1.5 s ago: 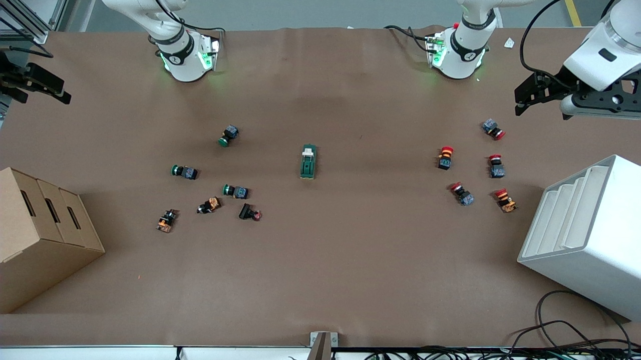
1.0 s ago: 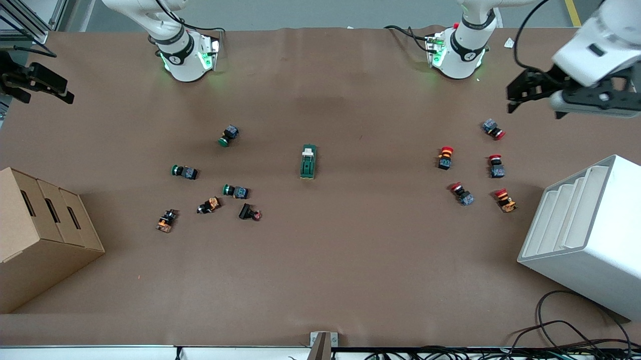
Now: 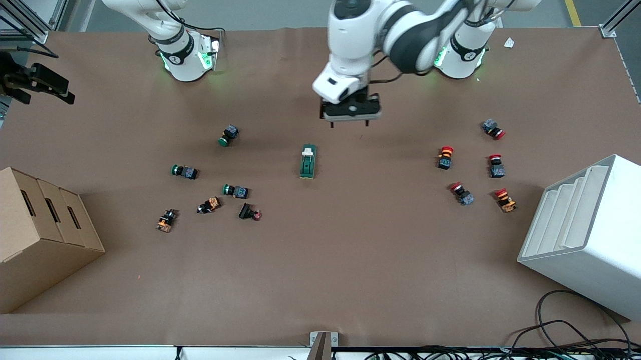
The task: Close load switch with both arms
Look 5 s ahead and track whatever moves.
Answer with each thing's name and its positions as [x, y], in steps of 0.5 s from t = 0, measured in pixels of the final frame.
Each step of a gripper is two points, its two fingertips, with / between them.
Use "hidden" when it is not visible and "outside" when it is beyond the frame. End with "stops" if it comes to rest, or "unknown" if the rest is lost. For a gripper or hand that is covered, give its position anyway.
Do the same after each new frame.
robot's left gripper: [333, 126]/[365, 124] [309, 129]/[336, 125] [297, 136]/[322, 134] [297, 146]/[322, 145] stops
robot's right gripper: [31, 101]/[72, 101] [55, 130]/[93, 131] [92, 146]/[125, 152] [162, 154]/[190, 165] [213, 160]/[235, 174] [262, 158]/[282, 174] [283, 154]/[301, 170] [298, 147]/[315, 163] [305, 148]/[321, 165] [307, 150]/[322, 167] [305, 162]/[320, 182]

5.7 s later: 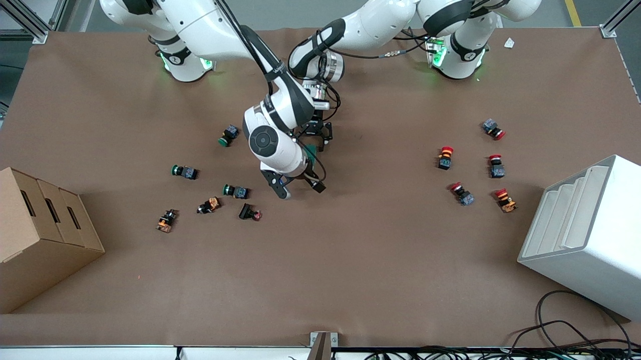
robot's left gripper: [298, 150]/[322, 152] [298, 151]/[322, 152] [298, 151]/[322, 152] [298, 153]/[322, 154] [298, 151]/[322, 149] [294, 155]/[320, 150] [303, 171]/[332, 164] [345, 198]/[380, 191] [380, 203]/[417, 196] [448, 179]/[489, 176] [496, 156]/[541, 152]
robot's right gripper: [306, 167]/[322, 186] [308, 175]/[323, 194] [308, 183]/[323, 202] [284, 202]/[302, 218] [221, 211]/[247, 220] [153, 205]/[184, 207] [101, 185]/[135, 186] [68, 163]/[103, 164] [68, 154]/[103, 155] [66, 153]/[102, 154] [60, 153]/[97, 153]

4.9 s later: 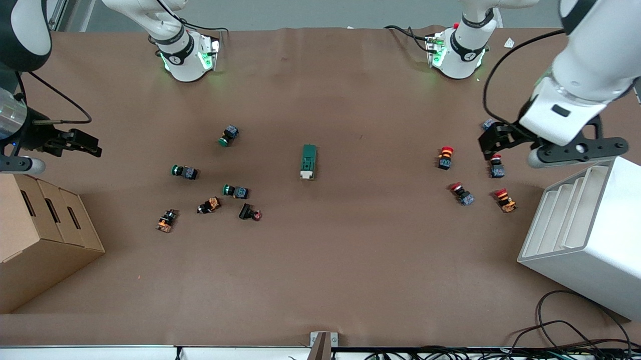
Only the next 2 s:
robot's left gripper: [488, 157]/[532, 152] [518, 136]/[562, 137] [520, 113]/[564, 115] stops
robot's right gripper: [62, 153]/[98, 153] [47, 150]/[85, 151] [48, 146]/[87, 146] [52, 136]/[90, 136] [39, 120]/[79, 120]

